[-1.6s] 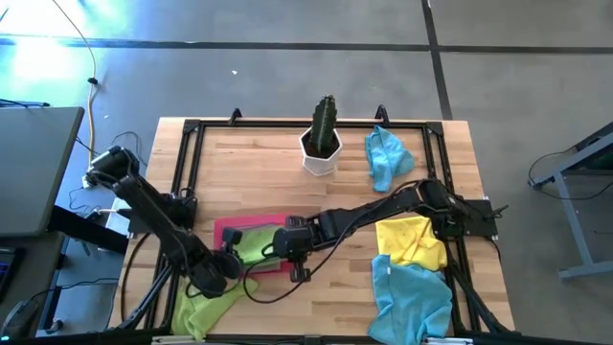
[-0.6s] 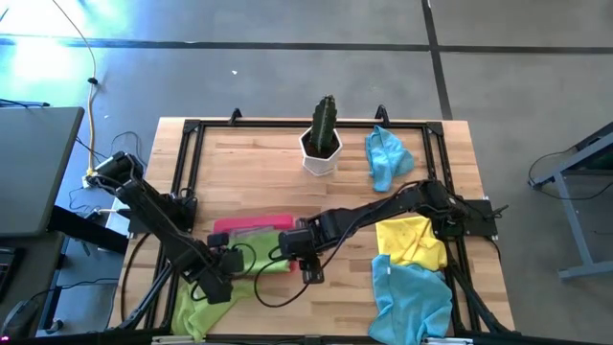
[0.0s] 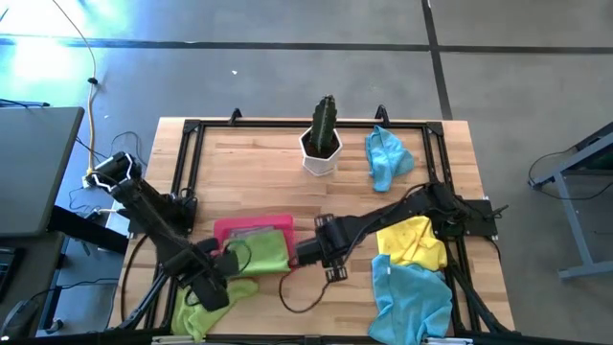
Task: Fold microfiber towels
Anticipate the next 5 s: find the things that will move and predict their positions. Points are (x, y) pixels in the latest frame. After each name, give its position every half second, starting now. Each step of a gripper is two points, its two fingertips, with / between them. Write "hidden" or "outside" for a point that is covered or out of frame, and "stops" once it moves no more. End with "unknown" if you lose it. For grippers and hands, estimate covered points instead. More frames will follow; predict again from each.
pink plastic bin: (254, 245) (253, 239) (253, 232) (253, 223) (251, 204) (249, 184) (248, 174) (246, 170) stops
small green towel bundle: (257, 253) (256, 246) (256, 239) (256, 229) (254, 208) (253, 188) (252, 178) (250, 173) stops
robot's left gripper: (223, 274)/(225, 283) (231, 281)/(230, 290) (239, 273)/(239, 280) (238, 249)/(238, 250) (241, 223)/(241, 224) (239, 210)/(239, 210) (241, 199)/(241, 199) (240, 188)/(243, 196) (263, 218)/(265, 227) (242, 282)/(242, 292) (229, 298)/(228, 309)
robot's right gripper: (328, 257)/(326, 246) (320, 274)/(318, 263) (319, 276)/(317, 265) (332, 272)/(329, 261) (340, 265)/(338, 254) (342, 254)/(341, 243) (344, 242)/(344, 231) (348, 240)/(348, 229) (354, 231)/(355, 221) (305, 269)/(305, 258) (286, 275)/(285, 266)

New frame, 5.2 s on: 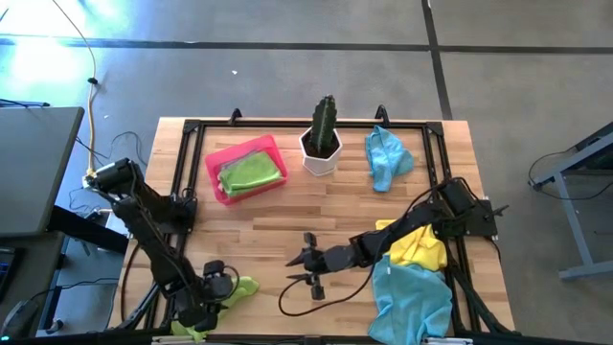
green microfiber towel: (207, 303) (207, 303) (208, 304) (208, 304) (208, 304) (215, 302) (229, 296) (245, 282) (262, 262) (273, 243) (273, 242)
robot's left gripper: (229, 298)/(228, 308) (237, 291)/(236, 299) (242, 285)/(241, 296) (236, 286)/(235, 296) (239, 289)/(239, 293) (246, 287)/(246, 287) (262, 273)/(262, 273) (270, 248)/(270, 248) (275, 232)/(275, 232) (280, 219)/(280, 220) (272, 222)/(272, 222)
robot's right gripper: (287, 278)/(286, 268) (290, 281)/(289, 271) (292, 280)/(291, 271) (293, 279)/(292, 269) (294, 277)/(294, 268) (292, 273)/(292, 264) (284, 277)/(283, 267) (282, 281)/(281, 271) (285, 279)/(286, 270) (287, 268)/(289, 260) (292, 260)/(292, 260)

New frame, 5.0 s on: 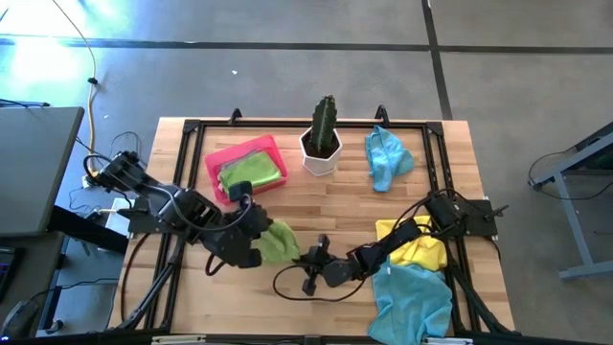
green microfiber towel: (273, 242) (278, 252) (295, 253) (302, 236) (304, 215) (307, 209) (308, 245) (300, 248) (298, 242) stops
robot's left gripper: (272, 222)/(272, 222) (249, 249)/(249, 249) (258, 245)/(258, 246) (263, 222)/(263, 222) (265, 185)/(265, 185) (267, 214)/(267, 214) (289, 291)/(289, 291) (281, 271)/(281, 271) (267, 249)/(267, 249) (263, 240)/(263, 240) (257, 236)/(257, 236)
robot's right gripper: (292, 260)/(292, 260) (312, 256)/(312, 256) (334, 245)/(334, 245) (351, 216)/(351, 216) (361, 178)/(361, 178) (364, 198)/(364, 198) (355, 264)/(355, 264) (347, 242)/(347, 242) (340, 216)/(340, 216) (333, 211)/(333, 210) (329, 208)/(329, 208)

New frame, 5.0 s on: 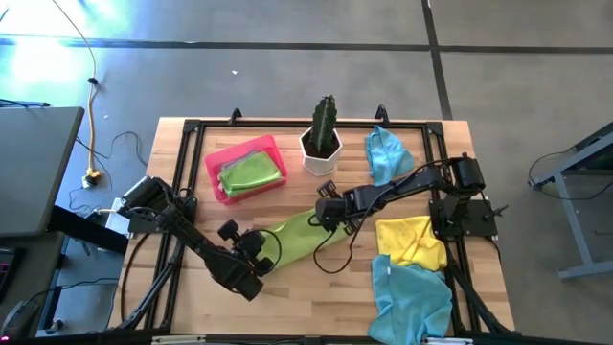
green microfiber towel: (299, 239) (299, 238) (298, 236) (298, 236) (298, 236) (298, 236) (299, 237) (301, 237) (302, 239) (309, 241) (324, 241)
robot's left gripper: (257, 236)/(257, 236) (251, 231)/(256, 238) (252, 230)/(255, 238) (246, 229)/(250, 237) (265, 239)/(268, 247) (269, 252)/(270, 258) (270, 254)/(271, 259) (270, 255)/(271, 259) (272, 258)/(273, 262) (273, 259)/(274, 264) (285, 259)/(287, 269)
robot's right gripper: (329, 208)/(329, 208) (334, 198)/(332, 192) (352, 217)/(351, 211) (352, 216)/(354, 211) (340, 224)/(345, 216) (335, 232)/(342, 225) (336, 232)/(343, 225) (342, 237)/(349, 230) (346, 241)/(348, 239) (353, 240)/(353, 240) (368, 238)/(368, 238)

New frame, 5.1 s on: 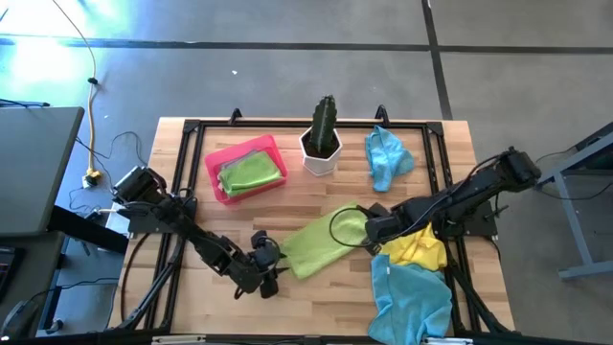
green microfiber towel: (327, 241) (335, 241) (324, 247) (322, 253) (319, 263) (314, 269) (314, 271) stops
robot's left gripper: (286, 259)/(288, 269) (291, 270)/(293, 281) (288, 273)/(289, 285) (287, 274)/(288, 286) (285, 270)/(287, 282) (283, 268)/(285, 280) (283, 267)/(285, 279) (295, 258)/(298, 270) (310, 260)/(311, 272) (316, 260)/(316, 271) (304, 274)/(303, 286)
robot's right gripper: (374, 235)/(374, 235) (372, 227)/(372, 227) (337, 249)/(337, 249) (327, 267)/(327, 267) (324, 276)/(324, 276) (316, 290)/(316, 290) (317, 305)/(317, 299) (328, 283)/(329, 277) (329, 290)/(329, 284) (325, 289)/(325, 283) (324, 287)/(324, 281)

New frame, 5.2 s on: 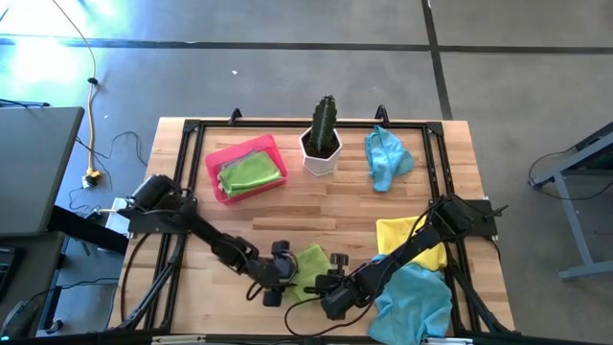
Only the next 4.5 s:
robot's left gripper: (298, 274)/(296, 285) (285, 271)/(284, 283) (300, 268)/(299, 279) (285, 264)/(285, 276) (291, 269)/(291, 281) (296, 255)/(297, 266) (297, 260)/(298, 272) (286, 267)/(286, 278) (287, 269)/(288, 281) (292, 293)/(290, 306)
robot's right gripper: (323, 287)/(324, 281) (323, 287)/(324, 281) (322, 286)/(323, 280) (323, 287)/(323, 281) (322, 286)/(322, 281) (320, 288)/(321, 282) (319, 288)/(320, 282) (319, 288)/(320, 282) (315, 294)/(314, 288) (336, 291)/(334, 285)

